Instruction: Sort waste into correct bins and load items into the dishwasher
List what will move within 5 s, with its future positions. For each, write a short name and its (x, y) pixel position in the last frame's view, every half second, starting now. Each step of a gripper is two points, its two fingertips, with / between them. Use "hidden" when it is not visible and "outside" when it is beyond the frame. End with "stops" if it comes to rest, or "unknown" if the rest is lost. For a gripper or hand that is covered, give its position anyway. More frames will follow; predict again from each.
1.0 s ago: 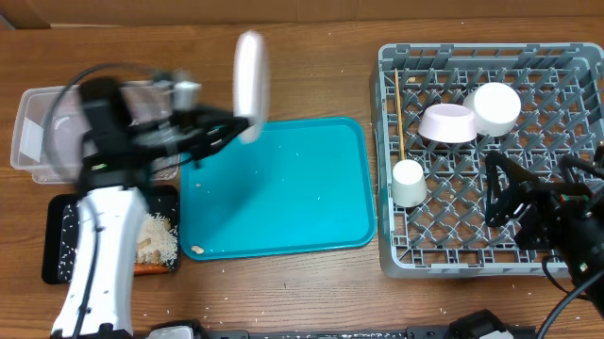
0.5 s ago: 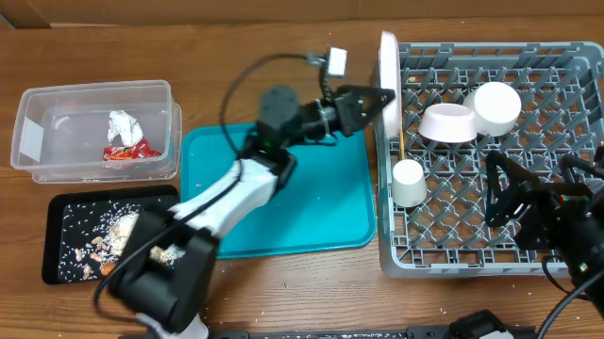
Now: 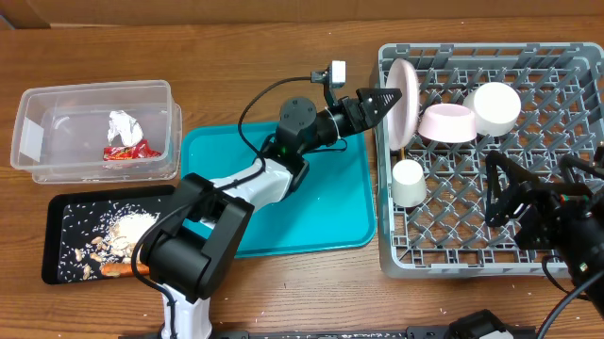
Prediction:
robot's left gripper: (381, 99)/(398, 91) (261, 130)/(300, 119) (120, 219)/(184, 206) (98, 224)/(165, 208) (97, 224)/(164, 207) (96, 224)/(164, 207) (96, 224)/(164, 207) (96, 224)/(164, 207) (97, 200)/(166, 189) (160, 204)/(216, 210) (176, 205)/(227, 212)
robot's right gripper: (490, 166)/(562, 165) (490, 166)/(562, 165) (490, 166)/(562, 165) (475, 179)/(544, 178) (443, 186)/(499, 181) (398, 211)/(442, 193) (392, 213)/(434, 196) stops

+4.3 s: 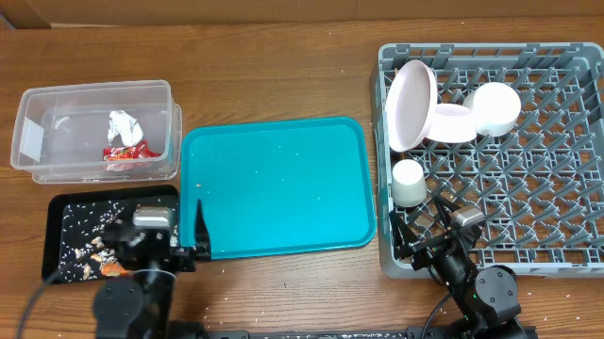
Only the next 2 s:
robot's left gripper: (138, 199)/(199, 201) (176, 206)/(227, 213) stops

